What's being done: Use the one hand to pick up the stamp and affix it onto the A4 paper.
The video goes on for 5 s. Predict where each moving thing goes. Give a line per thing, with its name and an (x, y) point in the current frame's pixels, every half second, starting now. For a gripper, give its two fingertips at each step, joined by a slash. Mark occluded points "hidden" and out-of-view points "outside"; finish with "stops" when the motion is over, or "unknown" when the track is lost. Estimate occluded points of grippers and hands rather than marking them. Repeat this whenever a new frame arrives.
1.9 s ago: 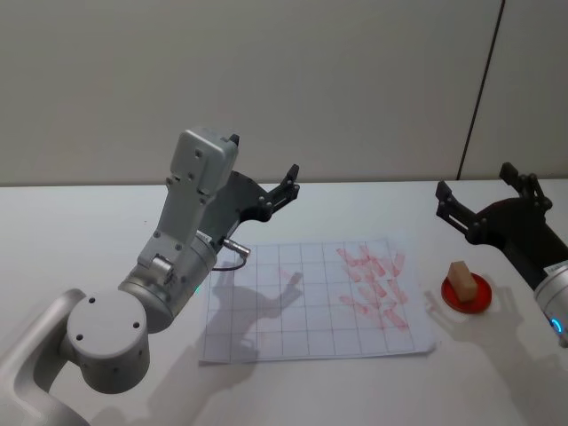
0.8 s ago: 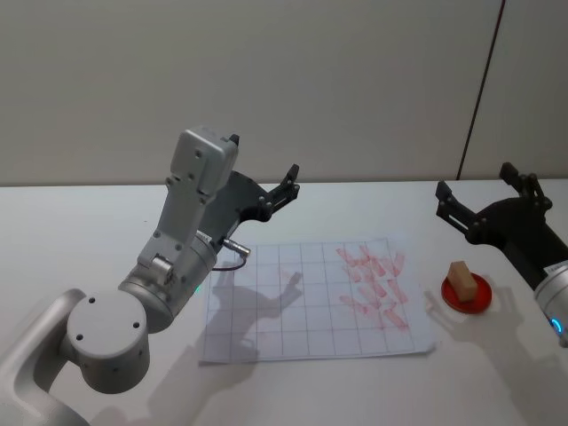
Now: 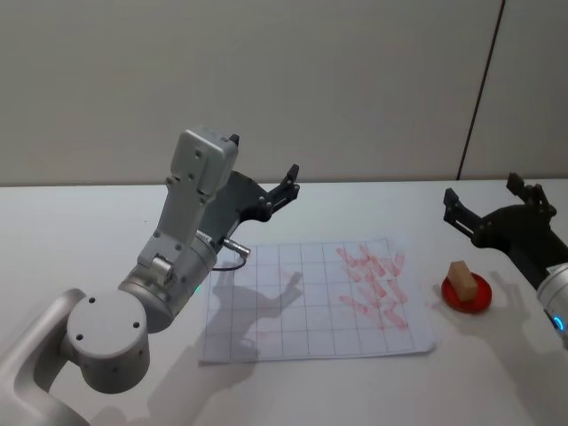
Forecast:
wooden stamp: (462, 281) (462, 281) (462, 281) (462, 281) (462, 281) (460, 279) (452, 275) (417, 264) (389, 261) (372, 269) (355, 277)
robot's right gripper: (448, 197)/(507, 183) (450, 227)/(506, 217) (441, 252)/(496, 242) (439, 266)/(491, 256) (447, 274)/(474, 269) (449, 277)/(461, 275) (447, 265)/(459, 263) (416, 245)/(428, 242) (370, 264)/(381, 258) (349, 275)/(359, 269) (339, 279)/(349, 273)

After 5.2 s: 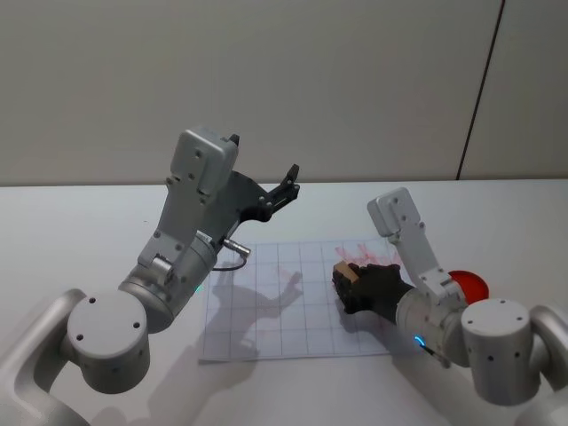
wooden stamp: (348, 280) (346, 281) (344, 282) (344, 277) (354, 249) (394, 231) (435, 247) (466, 269) (479, 279) (482, 282) (482, 282)
robot's right gripper: (338, 280)/(348, 274) (337, 282)/(347, 277) (336, 286)/(346, 281) (334, 286)/(344, 280) (341, 246)/(352, 240) (383, 223)/(395, 219) (427, 244)/(439, 241) (456, 271)/(468, 268) (477, 271)/(489, 268) (466, 268)/(502, 259) (461, 247)/(516, 233)

